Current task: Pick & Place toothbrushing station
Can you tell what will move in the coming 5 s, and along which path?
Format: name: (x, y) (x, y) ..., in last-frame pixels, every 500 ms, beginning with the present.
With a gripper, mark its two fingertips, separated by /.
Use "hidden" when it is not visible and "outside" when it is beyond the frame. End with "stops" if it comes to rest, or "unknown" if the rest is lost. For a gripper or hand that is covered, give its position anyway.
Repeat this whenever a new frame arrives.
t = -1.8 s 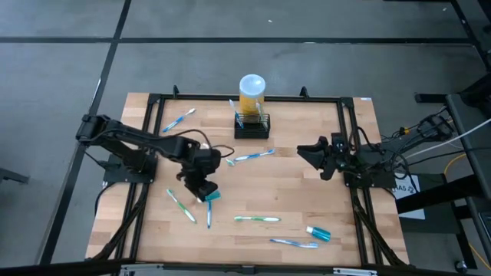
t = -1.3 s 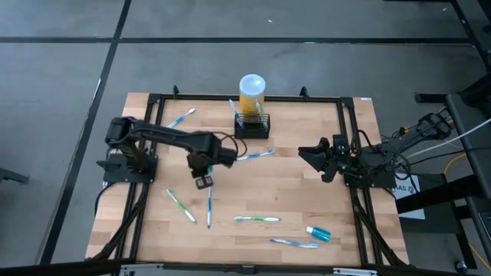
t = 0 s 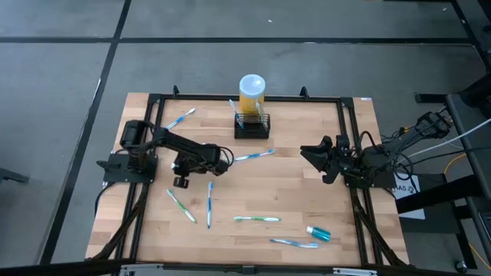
small teal mouthwash bottle: (183, 166) (178, 170) (177, 171) (179, 172) (184, 170) (190, 170) (191, 170) (197, 172) (201, 172) (204, 173) (210, 174)
robot's left gripper: (174, 164)/(173, 168) (177, 156)/(177, 166) (167, 163)/(172, 172) (159, 164)/(161, 174) (176, 170)/(178, 177) (213, 166)/(215, 173) (187, 161)/(189, 167) (204, 168)/(207, 173) (199, 161)/(202, 166) (203, 171)/(205, 175) (226, 167)/(229, 171)

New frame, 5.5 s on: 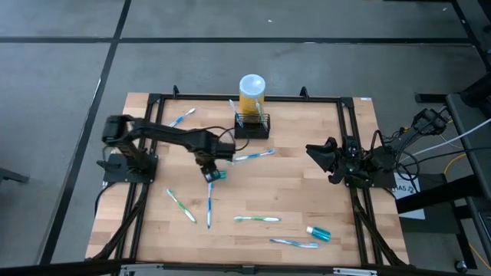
small teal mouthwash bottle: (216, 176) (216, 176) (216, 176) (216, 176) (216, 176) (218, 177) (225, 173) (233, 152) hidden hidden hidden
blue and white toothbrush: (209, 205) (209, 205) (209, 205) (209, 205) (209, 205) (209, 208) (208, 218) (207, 224) stops
robot's left gripper: (204, 162)/(207, 168) (206, 172)/(209, 181) (206, 167)/(208, 176) (202, 168)/(204, 177) (206, 172)/(207, 181) (209, 173)/(210, 177) (220, 174)/(220, 178) (223, 144)/(223, 148) (230, 123)/(228, 128) (240, 104)/(238, 108) (242, 107)/(239, 110)
robot's right gripper: (307, 151)/(306, 147) (308, 151)/(307, 146) (310, 150)/(310, 146) (313, 147)/(313, 143) (313, 146)/(314, 141) (313, 145)/(314, 141) (317, 142)/(317, 138) (319, 144)/(318, 139) (320, 147)/(319, 141) (321, 150)/(319, 143) (322, 152)/(320, 145)

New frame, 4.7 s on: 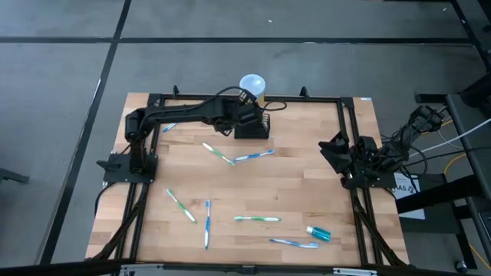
robot's left gripper: (241, 107)/(239, 110) (245, 104)/(242, 107) (245, 106)/(242, 109) (246, 106)/(243, 108) (243, 108)/(241, 111) (242, 104)/(239, 108) (243, 105)/(239, 109) (242, 106)/(238, 110) (244, 104)/(240, 108) (244, 105)/(240, 110) (237, 90)/(233, 95)
robot's right gripper: (321, 151)/(319, 144) (322, 153)/(320, 146) (323, 156)/(321, 148) (323, 157)/(321, 149) (324, 157)/(321, 149) (324, 157)/(321, 149) (324, 157)/(321, 149) (321, 160)/(319, 151) (321, 160)/(318, 152) (321, 162)/(319, 153) (325, 160)/(322, 152)

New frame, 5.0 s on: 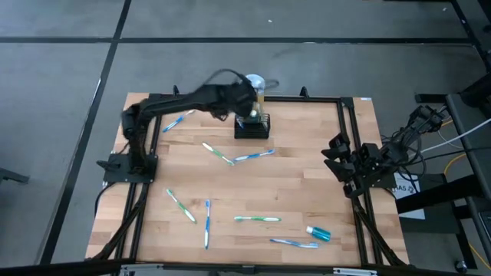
small teal mouthwash bottle: (319, 233) (319, 233) (319, 233) hidden (315, 226) (304, 209) (294, 192) (275, 120) (255, 120) stops
robot's left gripper: (237, 90)/(233, 95) (218, 114)/(218, 120) (210, 129)/(210, 132) (209, 139)/(210, 142) (209, 145)/(209, 148) (209, 145)/(210, 148) (207, 135)/(208, 138) (195, 123)/(198, 126) (195, 130)/(196, 130) (197, 134)/(197, 134) (197, 136)/(197, 136)
robot's right gripper: (325, 160)/(322, 152) (313, 160)/(312, 151) (312, 221)/(314, 215) (303, 232)/(306, 225) (311, 238)/(314, 227) (306, 234)/(309, 226) (287, 189)/(290, 185) (270, 113)/(274, 112) (251, 114)/(256, 112) (251, 110)/(256, 109) (252, 114)/(256, 113)

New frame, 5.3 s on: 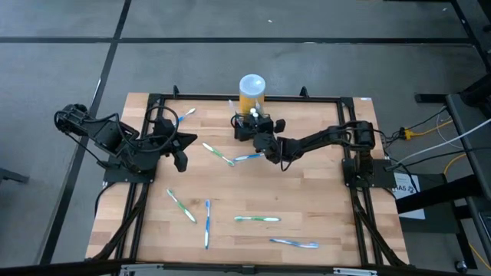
small teal mouthwash bottle: (256, 122) (256, 124) (256, 126) (254, 128) (251, 130) (250, 131) hidden hidden hidden hidden hidden
robot's left gripper: (197, 136)/(197, 136) (197, 137)/(197, 137) (197, 138)/(197, 138) (197, 138)/(197, 138) (191, 134)/(191, 135) (206, 151)/(209, 157) (250, 152)/(250, 159) (268, 149)/(269, 155) (273, 146)/(274, 151) (270, 150)/(271, 155) (269, 152)/(270, 157)
robot's right gripper: (253, 114)/(257, 114) (253, 118)/(257, 118) (253, 118)/(258, 118) (252, 118)/(259, 117) (251, 124)/(257, 121) (284, 160)/(288, 156) (292, 178)/(296, 174) (297, 186)/(301, 182) (299, 192)/(302, 188) stops

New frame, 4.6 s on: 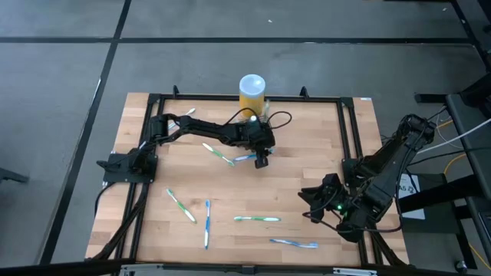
blue and white toothbrush: hidden hidden hidden hidden hidden (236, 129) (235, 125) (235, 124) (235, 124) (235, 122) (235, 119)
robot's left gripper: (270, 149)/(270, 154) (271, 150)/(271, 155) (271, 143)/(271, 149) (271, 137)/(272, 142) (245, 147)/(247, 153) (240, 147)/(243, 150) (241, 133)/(243, 135) (242, 138)/(245, 140) (240, 146)/(242, 148) (238, 149)/(241, 151) (236, 142)/(239, 144)

